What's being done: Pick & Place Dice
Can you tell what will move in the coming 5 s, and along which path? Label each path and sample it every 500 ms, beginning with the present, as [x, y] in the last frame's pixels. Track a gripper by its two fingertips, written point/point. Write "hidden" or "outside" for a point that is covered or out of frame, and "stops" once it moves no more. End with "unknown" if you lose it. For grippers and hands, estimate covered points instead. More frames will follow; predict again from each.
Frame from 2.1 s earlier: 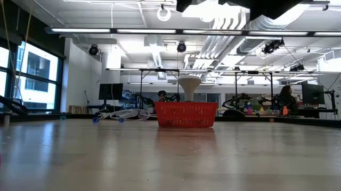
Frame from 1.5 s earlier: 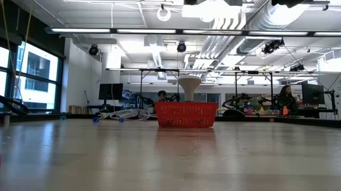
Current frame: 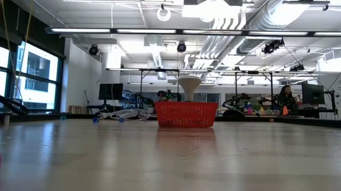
pink die: hidden hidden [4, 55] hidden hidden hidden [183, 97] [182, 99] [182, 100] hidden hidden
robot's left gripper: outside outside [55, 53]/[49, 52] [170, 68]/[170, 68] [187, 94]/[188, 94] [184, 90]/[187, 93] [182, 97]/[187, 95] [183, 99]/[187, 96] [182, 101]/[186, 99] [186, 95]/[190, 93] [132, 32]/[125, 16]

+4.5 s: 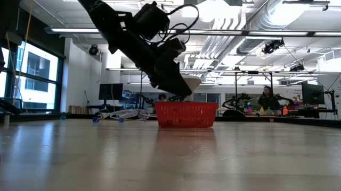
robot's left gripper: [186, 95]/[190, 93] [132, 32]/[125, 16] outside outside outside outside outside outside outside outside outside

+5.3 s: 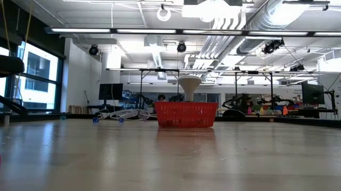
robot's left gripper: outside outside outside [120, 85]/[116, 87] [171, 85]/[170, 86] [174, 88]/[175, 89] [178, 94]/[179, 95] [181, 92]/[182, 92] [179, 95]/[181, 94] [165, 67]/[164, 59] [37, 74]/[29, 61]

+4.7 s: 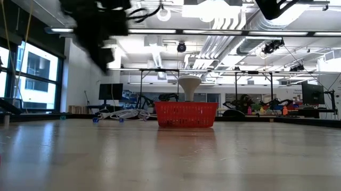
robot's left gripper: [109, 74]/[103, 64] outside outside outside outside outside outside [10, 112]/outside [164, 62]/[164, 61] [174, 83]/[175, 82] [175, 79]/[177, 76]

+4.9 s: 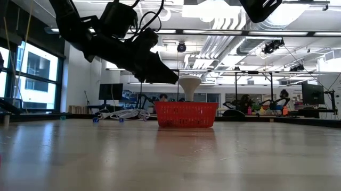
red die: hidden hidden hidden hidden hidden hidden hidden [53, 89] [169, 76] [176, 85] [180, 84]
robot's left gripper: [175, 81]/[177, 78] [120, 62]/[102, 63] outside outside outside outside outside outside [168, 78]/[167, 79] [176, 86]/[176, 86] [178, 88]/[180, 85]

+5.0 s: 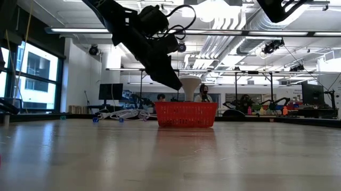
robot's left gripper: [178, 88]/[180, 85] [178, 88]/[180, 84] [179, 87]/[179, 83] [179, 87]/[179, 83] [177, 89]/[177, 85] [177, 89]/[176, 84] [177, 88]/[176, 83] [175, 76]/[175, 62] [166, 70]/[160, 48] [138, 75]/[126, 58] [125, 67]/[107, 40]
robot's right gripper: outside [199, 25]/[200, 28] [182, 69]/[184, 68] [177, 85]/[179, 85] [178, 88]/[180, 87] [177, 83]/[180, 82] [176, 81]/[178, 81] [289, 1]/[282, 9] outside outside outside

